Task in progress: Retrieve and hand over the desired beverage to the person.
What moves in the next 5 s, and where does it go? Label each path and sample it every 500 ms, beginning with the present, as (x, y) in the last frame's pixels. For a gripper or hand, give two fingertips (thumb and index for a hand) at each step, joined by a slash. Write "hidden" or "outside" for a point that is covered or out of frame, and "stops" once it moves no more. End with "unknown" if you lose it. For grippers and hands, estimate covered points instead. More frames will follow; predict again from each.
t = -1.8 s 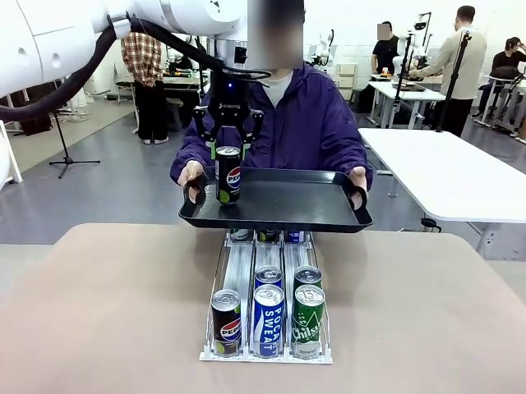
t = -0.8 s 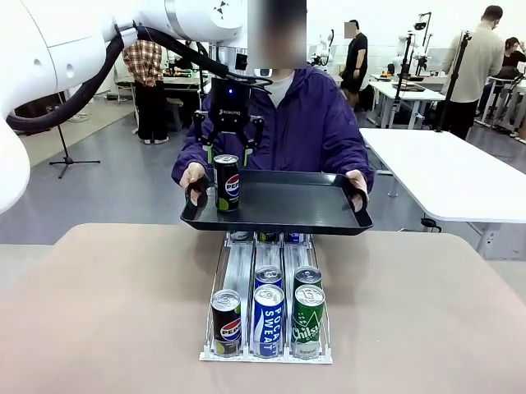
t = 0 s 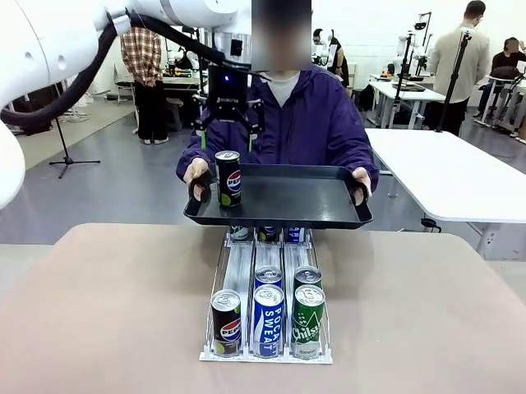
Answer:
black serving tray: (278, 196) (273, 176) (268, 156) (266, 168) (264, 174) stops
black Pepsi can: (228, 178) (230, 158) (231, 139) (232, 155) (231, 161) stops
blue Pocari Sweat can: (297, 219) (297, 219) (297, 219) (297, 219) (297, 219) (297, 219) (297, 219) (297, 219) (297, 218) (301, 168) (303, 146)
hand on the left: (196, 176)/(198, 195) (201, 158)/(200, 174) (205, 139)/(201, 154) (205, 155)/(203, 168) (205, 163)/(204, 174) stops
hand on the right: (358, 178)/(359, 199) (343, 163)/(348, 185) (328, 149)/(336, 171) (322, 161)/(331, 178) (319, 165)/(328, 182) (329, 166)/(338, 178) (298, 179)/(314, 190) (290, 197)/(300, 209) (292, 195)/(300, 209) (298, 143)/(305, 154) (300, 119)/(308, 130)
robot's left gripper: (247, 151)/(206, 148) (219, 102)/(177, 99) (155, 147)/(110, 147) (136, 170)/(89, 168) (137, 170)/(89, 168) (131, 164)/(87, 162) (45, 123)/(34, 127) (37, 105)/(39, 121) stops

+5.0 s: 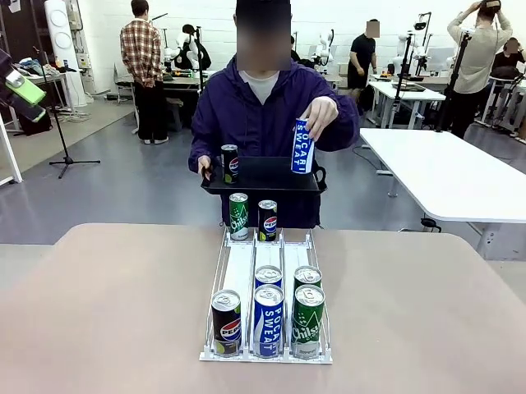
black serving tray: (264, 176) (263, 176) (263, 176) (262, 176) (261, 177) (262, 177) (264, 176) (267, 173) (273, 170) stops
black Pepsi can: (229, 164) (229, 165) (229, 165) (228, 165) (227, 165) (228, 165) (229, 163) (233, 160) (239, 157) (240, 155) hidden
blue Pocari Sweat can: (303, 146) (301, 168) (298, 195) (296, 219) stops
hand on the left: (205, 166)/(205, 176) (205, 166)/(204, 177) (204, 167)/(203, 177) (203, 167)/(203, 177) (202, 167)/(202, 178) (202, 167)/(201, 178) outside outside (215, 157)/(215, 167) (215, 155)/(215, 165) (214, 153)/(213, 164)
hand on the right: (300, 119)/(308, 130) (296, 142)/(305, 153) (293, 171)/(302, 184) (290, 193)/(304, 206) (307, 179)/(318, 198) (318, 165)/(322, 181) (319, 164)/(324, 180) (323, 162)/(328, 177) (330, 159)/(335, 174) stops
robot's left gripper: (39, 102)/(41, 117) (39, 102)/(41, 117) (39, 102)/(41, 117) (39, 102)/(41, 117) (39, 102)/(41, 117) (41, 102)/(42, 118) (150, 121)/(114, 124) (231, 209)/(175, 197) (284, 201)/(229, 199) (289, 200)/(233, 199) (296, 223)/(240, 222)

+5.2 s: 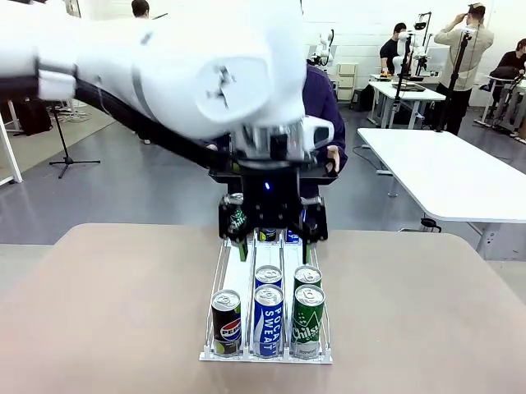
robot's left gripper: (303, 255)/(247, 253) (298, 284)/(247, 280) (302, 283)/(252, 278) (300, 284)/(251, 278) (300, 285)/(251, 279) (300, 286)/(251, 282) (301, 287)/(252, 288) (294, 287)/(246, 289) (291, 287)/(244, 289) (290, 294)/(243, 295) (275, 298)/(257, 299)

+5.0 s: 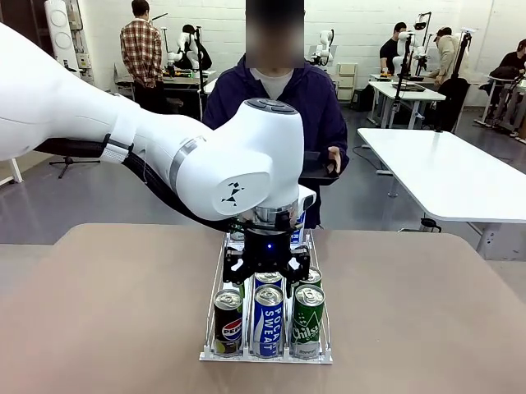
robot's left gripper: (275, 298)/(257, 299) (268, 296)/(266, 296) (267, 295)/(267, 295) (267, 295)/(267, 295) (266, 280)/(265, 280) (274, 278)/(241, 278) (270, 284)/(242, 283) (276, 293)/(249, 291) (290, 289)/(246, 286) (289, 292)/(240, 286) (288, 298)/(246, 293)

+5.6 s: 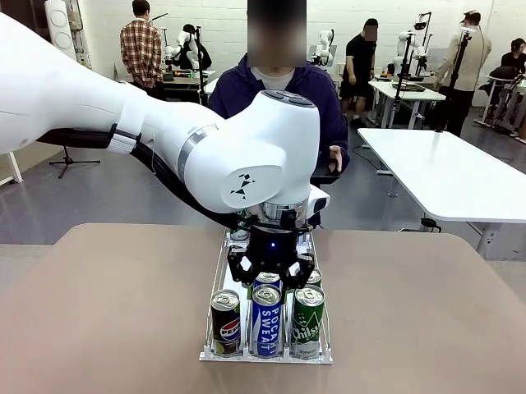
black serving tray: (275, 166) (275, 166) (275, 164) (277, 162) (276, 163) (269, 173) (262, 199) (260, 209) (257, 214) (257, 212) (261, 211)
black Pepsi can: hidden hidden hidden hidden (238, 147) (227, 155) (215, 178) (209, 191) (206, 198) (206, 195) (210, 194)
blue Pocari Sweat can: (265, 321) (266, 319) (247, 259) (251, 226) (254, 199) (253, 197) (253, 197) (270, 178) (288, 148) (287, 167) (288, 190)
blue Pocari Sweat can: (268, 300) (268, 300) (267, 321) stops
hand on the left: outside outside (211, 150)/(210, 162) (210, 150)/(209, 162) (206, 151)/(205, 164) (192, 157)/(188, 174) (180, 178)/(175, 195) (174, 191)/(169, 209) (171, 198)/(168, 216) (171, 195)/(167, 213) (176, 194)/(171, 212)
hand on the right: (331, 155)/(338, 171) (332, 155)/(339, 171) (333, 154)/(339, 169) (336, 151)/(341, 168) (338, 150)/(344, 169) (342, 159)/(348, 179) (346, 181)/(346, 204) (340, 188)/(344, 212) stops
robot's left gripper: (276, 300)/(259, 298) (282, 297)/(254, 293) (266, 231)/(230, 229) (260, 158)/(222, 162) (266, 160)/(229, 165) (265, 159)/(228, 163) (265, 159)/(228, 163) (283, 141)/(248, 147) (303, 121)/(271, 120) (303, 143)/(275, 140) (303, 167)/(278, 165)

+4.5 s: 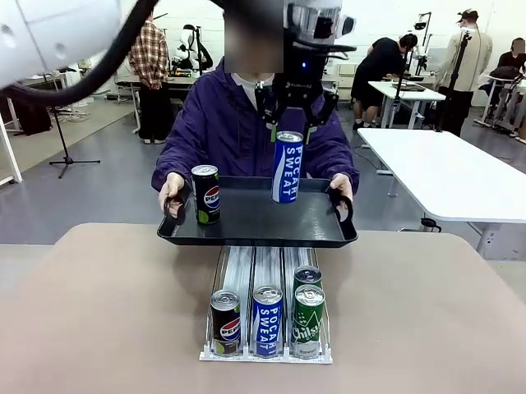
black serving tray: (257, 212) (261, 211) (262, 206) (264, 202) (273, 195) (310, 182) (347, 169) (378, 160) (399, 163) (421, 170) (442, 177)
black Pepsi can: (206, 195) (210, 194) (213, 189) (216, 185) (228, 179) (277, 168) (327, 158) (372, 151) (404, 157) (431, 166) (458, 175)
blue Pocari Sweat can: (287, 167) (288, 190) (287, 187) (286, 185) (293, 179) (331, 165) (368, 150) (398, 141) (415, 145) (431, 152) (446, 160)
hand on the left: (171, 195)/(167, 213) (176, 194)/(171, 212) (179, 189)/(175, 206) (182, 184)/(179, 201) (194, 180)/(193, 195) (246, 175)/(245, 187) (298, 170)/(297, 179) (347, 166)/(348, 174) (385, 172)/(386, 180) (420, 183)/(419, 191) (455, 194)/(451, 202)
hand on the right: (336, 189)/(343, 214) (339, 190)/(347, 215) (340, 187)/(347, 211) (340, 184)/(347, 206) (342, 178)/(349, 198) (353, 161)/(362, 175) (363, 144)/(375, 152) (369, 133)/(382, 138) (377, 138)/(388, 143) (394, 147)/(398, 151) (411, 156)/(409, 159)
robot's left gripper: (303, 143)/(275, 140) (303, 167)/(278, 165) (304, 168)/(268, 164) (309, 161)/(265, 156) (290, 155)/(245, 147) (204, 204)/(156, 196) (143, 247)/(92, 238) (152, 243)/(103, 234) (147, 240)/(102, 231) stops

